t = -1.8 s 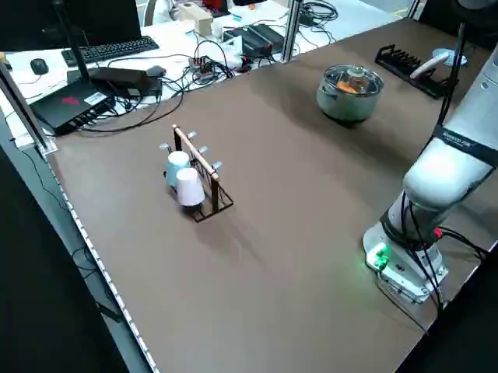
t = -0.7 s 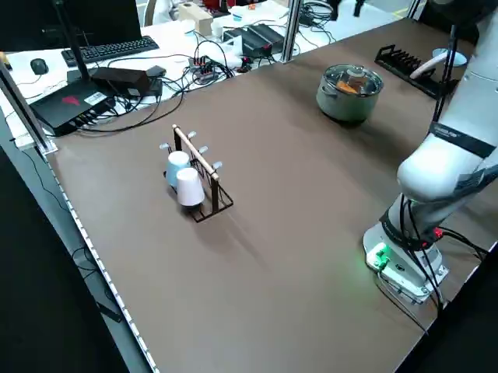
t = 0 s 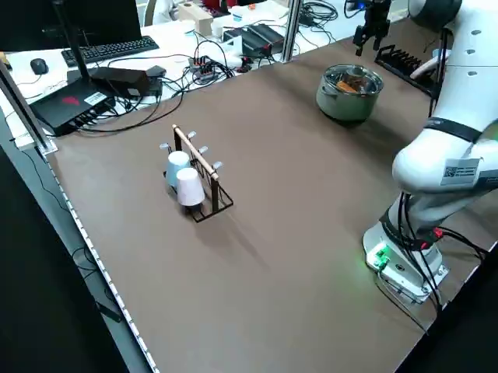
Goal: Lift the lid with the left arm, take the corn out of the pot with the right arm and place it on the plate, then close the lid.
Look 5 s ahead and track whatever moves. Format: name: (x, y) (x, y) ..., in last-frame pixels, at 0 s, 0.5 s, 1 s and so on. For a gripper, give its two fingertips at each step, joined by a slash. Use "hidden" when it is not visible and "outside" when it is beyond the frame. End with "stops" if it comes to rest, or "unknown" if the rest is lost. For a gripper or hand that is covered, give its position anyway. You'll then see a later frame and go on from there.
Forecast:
glass pot lid: (353, 79) (353, 79) (353, 79) (353, 79) (353, 79) (354, 79) (354, 79) (362, 54) (339, 53) (308, 58) (289, 64)
left gripper: (358, 55)/(376, 50) (355, 61)/(371, 56) (353, 67)/(367, 63) (351, 72)/(363, 68) (350, 74)/(363, 70) (352, 73)/(363, 70) (353, 73)/(363, 70) (362, 48)/(371, 45) (338, 47)/(348, 43) (306, 52)/(317, 48) (288, 58)/(298, 54)
right gripper: outside outside outside outside outside outside outside outside outside (372, 15)/(384, 16) (365, 30)/(376, 30)

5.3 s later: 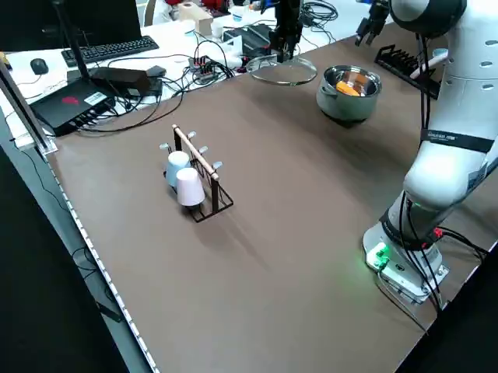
glass pot lid: (281, 69) (276, 73) (274, 75) (274, 76) (274, 77) (274, 77) (273, 78) (281, 74) (304, 64) (328, 60) (353, 64)
orange toy corn cob: (349, 90) (349, 90) (349, 90) (349, 90) (349, 89) (350, 87) (351, 84) (358, 69) (378, 30) (389, 9) hidden
left gripper: (279, 63)/(290, 59) (274, 66)/(285, 63) (271, 68)/(283, 65) (271, 70)/(283, 66) (271, 71)/(282, 68) (270, 71)/(282, 68) (270, 71)/(282, 68) (278, 67)/(289, 64) (302, 57)/(313, 54) (327, 54)/(337, 50) (353, 59)/(363, 54)
right gripper: (357, 45)/(368, 44) (351, 63)/(361, 63) (349, 76)/(358, 75) (348, 86)/(357, 84) (348, 93)/(356, 90) (348, 91)/(356, 87) (349, 88)/(356, 84) (356, 73)/(362, 68) (377, 33)/(383, 28) (387, 12)/(394, 7) outside

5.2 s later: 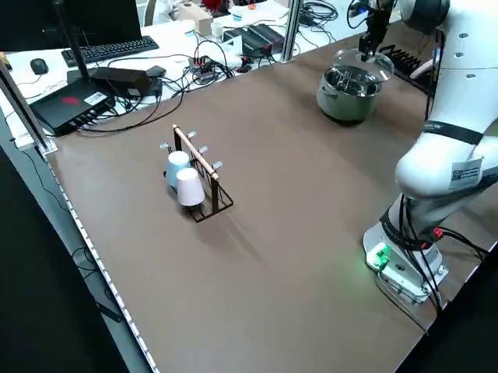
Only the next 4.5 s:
glass pot lid: (363, 65) (360, 70) (357, 74) (356, 77) stops
left gripper: (363, 61)/(373, 56) (360, 66)/(370, 62) (358, 70)/(368, 66) (358, 73)/(366, 69) (357, 75)/(366, 71) (356, 75)/(366, 71) (355, 75)/(366, 71) (350, 65)/(362, 61) (339, 46)/(355, 42) (328, 26)/(348, 24)

